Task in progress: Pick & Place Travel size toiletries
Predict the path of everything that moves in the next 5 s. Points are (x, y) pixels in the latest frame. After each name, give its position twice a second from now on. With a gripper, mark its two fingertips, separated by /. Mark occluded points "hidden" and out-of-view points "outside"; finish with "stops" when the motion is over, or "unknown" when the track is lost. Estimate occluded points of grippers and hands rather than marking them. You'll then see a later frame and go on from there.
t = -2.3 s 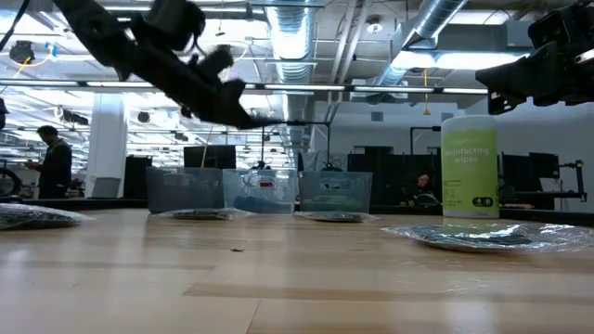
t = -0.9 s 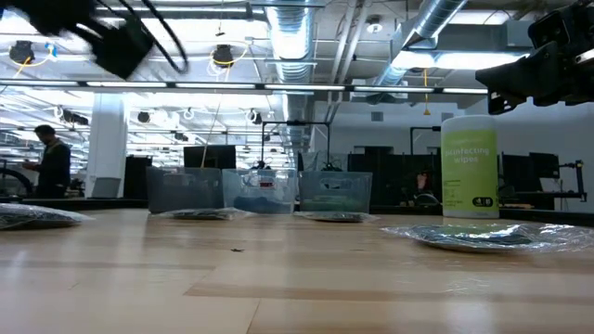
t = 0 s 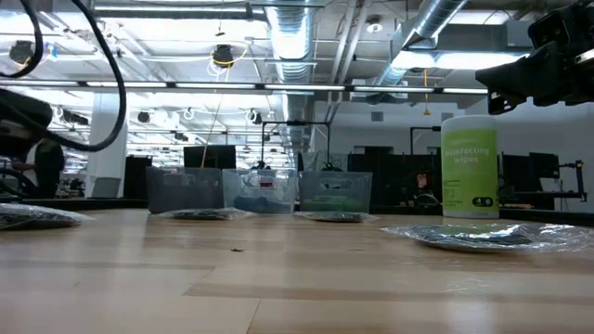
blue toiletry packet: hidden hidden hidden (114, 134) (258, 126) (262, 153) (255, 178) (249, 203) stops
robot's left gripper: outside outside outside (207, 105)/(190, 100) (266, 94)/(269, 94) (272, 133)/(277, 134) (255, 111)/(267, 107) (151, 128)/(160, 114) (23, 158)/(50, 160) outside outside

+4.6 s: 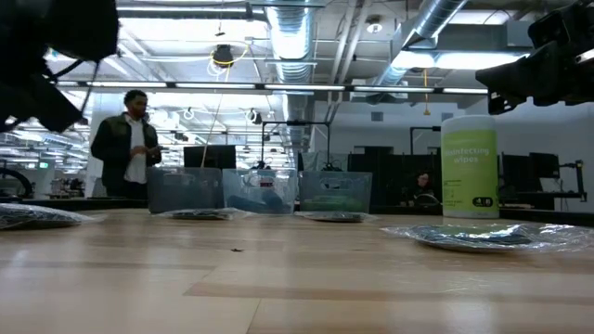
plastic-wrapped dark round item: (30, 216) (30, 216) (30, 216) (30, 216) (40, 216) (88, 214) (122, 213) stops

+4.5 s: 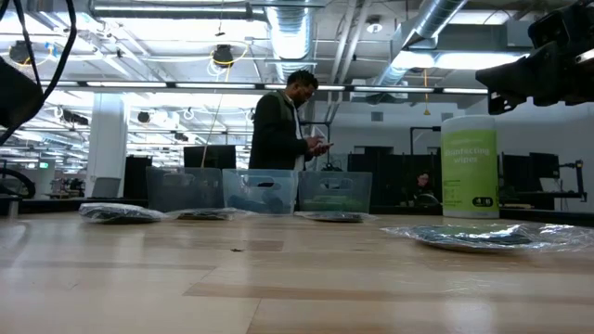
blue toiletry packet: hidden hidden hidden hidden hidden hidden hidden (174, 68) (267, 13) hidden hidden
robot's left gripper: outside outside outside outside outside outside (37, 167)/(39, 166) (211, 57)/(212, 55) outside outside outside

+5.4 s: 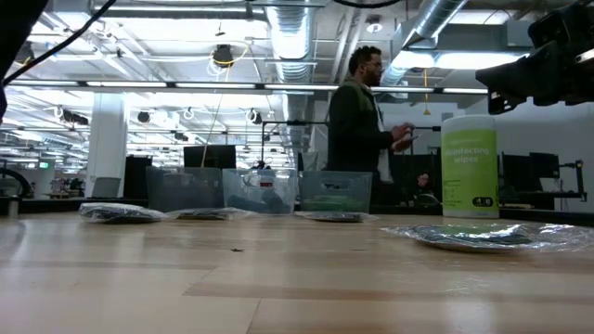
robot's right gripper: (477, 76)/(477, 76) (477, 76)/(477, 76) (477, 75)/(477, 75) (477, 75)/(477, 75) (474, 63)/(474, 63) stops

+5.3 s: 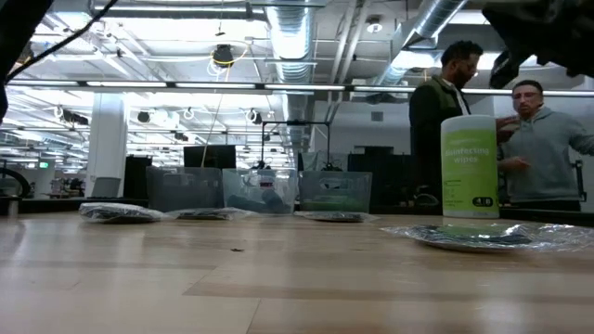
robot's right gripper: (484, 9)/(484, 9) outside outside outside outside outside outside outside outside outside outside

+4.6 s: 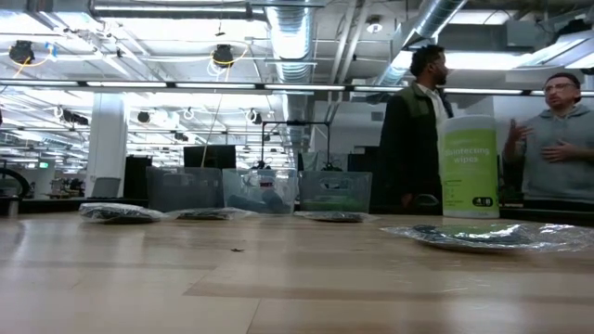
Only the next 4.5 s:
plastic-wrapped dark round item: (486, 238) (486, 238) (486, 238) (486, 238) (486, 238) (486, 238) (488, 235) (481, 235) (458, 184) (400, 100)
robot's right gripper: outside outside outside outside (463, 81)/(487, 107) (529, 173)/(542, 188) (571, 241)/(584, 256) (574, 254)/(576, 255) (539, 180)/(539, 180) (437, 76)/(437, 76)

